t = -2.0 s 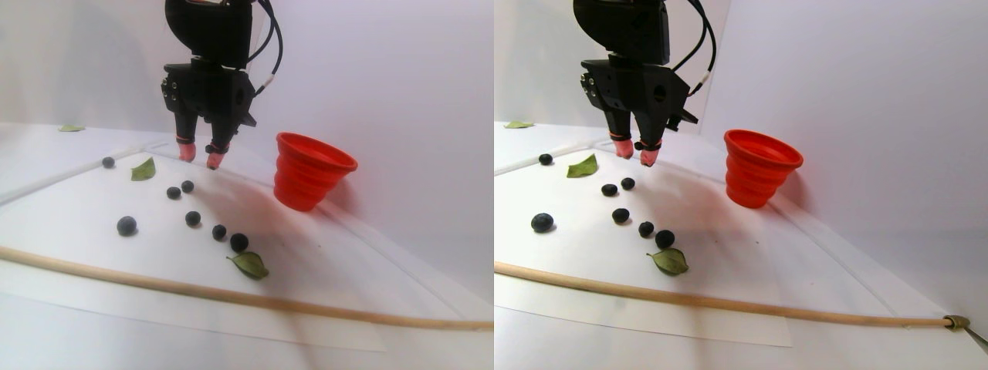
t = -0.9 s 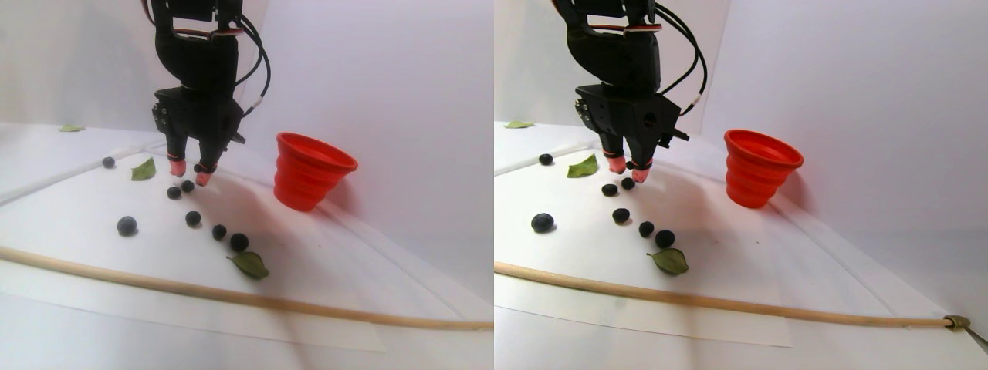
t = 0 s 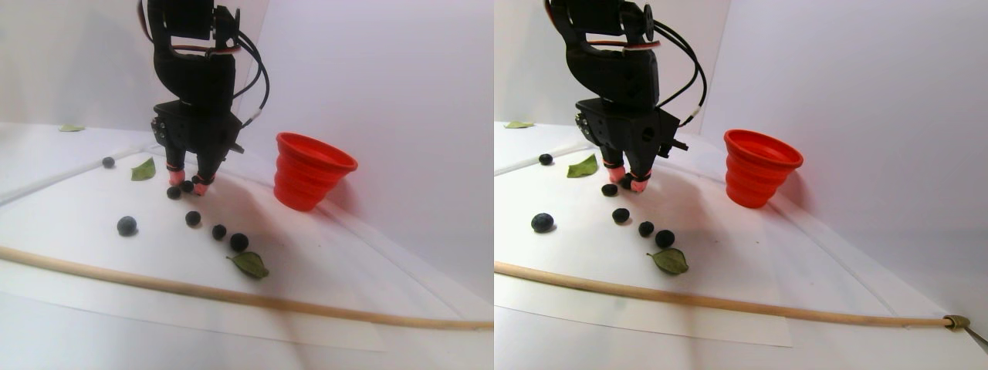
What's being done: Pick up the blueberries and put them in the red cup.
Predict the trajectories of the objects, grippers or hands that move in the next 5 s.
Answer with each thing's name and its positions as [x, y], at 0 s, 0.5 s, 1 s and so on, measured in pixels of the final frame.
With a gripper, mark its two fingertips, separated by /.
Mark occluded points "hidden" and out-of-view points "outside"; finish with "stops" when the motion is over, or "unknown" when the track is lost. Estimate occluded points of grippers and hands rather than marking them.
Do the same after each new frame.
blueberry: [187, 187] [187, 187] [188, 188] [194, 178] [200, 169] [211, 157] [224, 143] [238, 133] [257, 131] [273, 124] [291, 112]
black gripper with pink tips: [176, 183]/[199, 191] [179, 185]/[198, 193] [181, 185]/[198, 193] [186, 176]/[203, 182] [192, 167]/[209, 172] [202, 156]/[220, 159] [215, 144]/[234, 145] [228, 133]/[247, 134] [246, 131]/[266, 131] [262, 125]/[283, 124] [282, 113]/[302, 111]

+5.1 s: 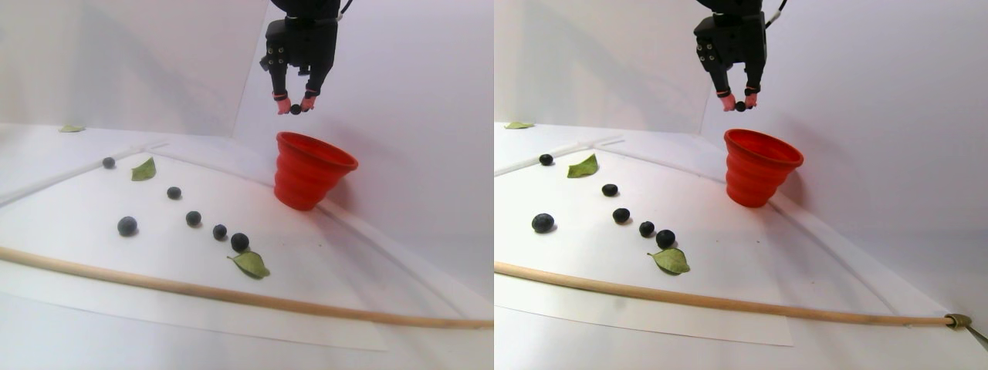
black gripper with pink tips: [286, 111]/[306, 108] [301, 114]/[321, 111] [296, 116]/[323, 113] [283, 116]/[309, 114] [269, 116]/[295, 116] [252, 119]/[278, 121] [229, 127]/[255, 130] [207, 135]/[233, 140] [188, 145]/[215, 150] [177, 160]/[205, 164] [169, 174]/[198, 179]

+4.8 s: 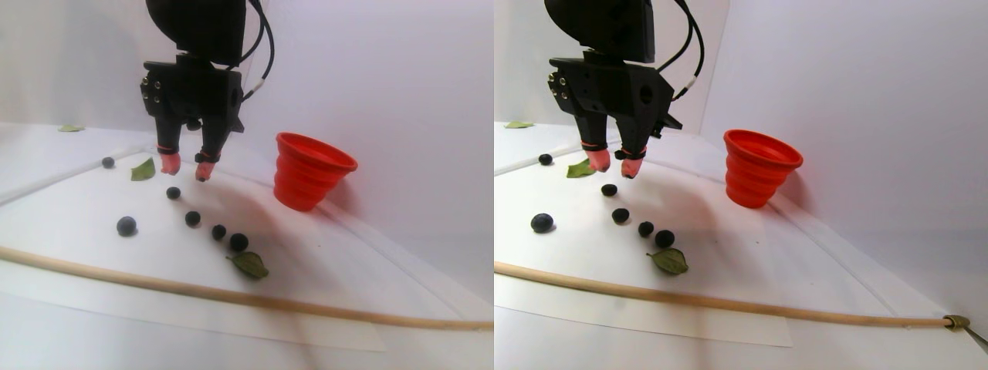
blueberry: [173, 193] [173, 193] [173, 193] [173, 193] [173, 193] [173, 193] [173, 193] [176, 196] [184, 195] [196, 183] [215, 176]
black gripper with pink tips: [171, 173]/[201, 177] [165, 176]/[195, 182] [164, 182]/[190, 188] [160, 186]/[187, 194] [160, 188]/[185, 196] [162, 188]/[184, 196] [165, 189]/[184, 195] [169, 193]/[187, 198] [176, 193]/[196, 197] [188, 182]/[208, 185] [205, 174]/[225, 177]

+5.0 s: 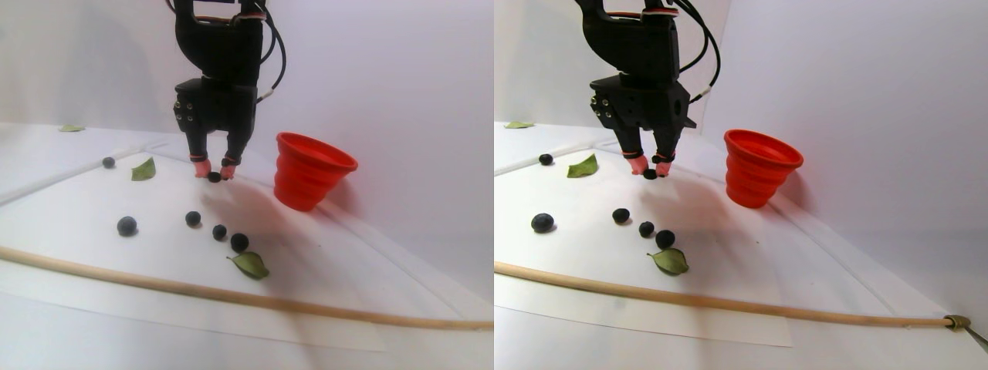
blueberry: [215, 176] [232, 157] [245, 151] [260, 139] [276, 129] [296, 124] [312, 120] hidden hidden hidden hidden
black gripper with pink tips: [205, 174]/[225, 177] [221, 157]/[242, 159] [235, 151]/[256, 151] [249, 140]/[270, 138] [266, 131]/[286, 128] [286, 126]/[305, 123] [301, 123]/[322, 120] [293, 119]/[318, 116] [283, 111]/[309, 109] [273, 111]/[300, 110] [263, 119]/[289, 121]

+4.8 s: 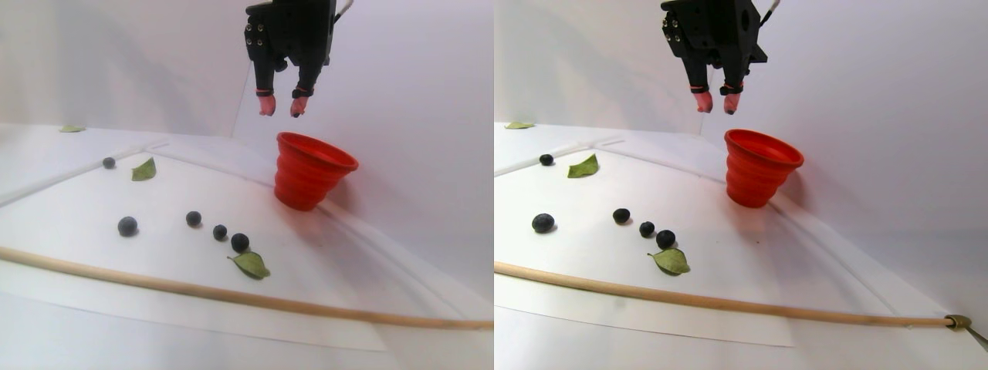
black gripper with pink tips: [269, 113]/[295, 114] [254, 130]/[279, 132] [239, 147]/[264, 151] [225, 164]/[249, 170] [206, 178]/[232, 185] [192, 187]/[218, 196] [185, 198]/[211, 207] [182, 205]/[207, 214] [180, 208]/[206, 219] stops

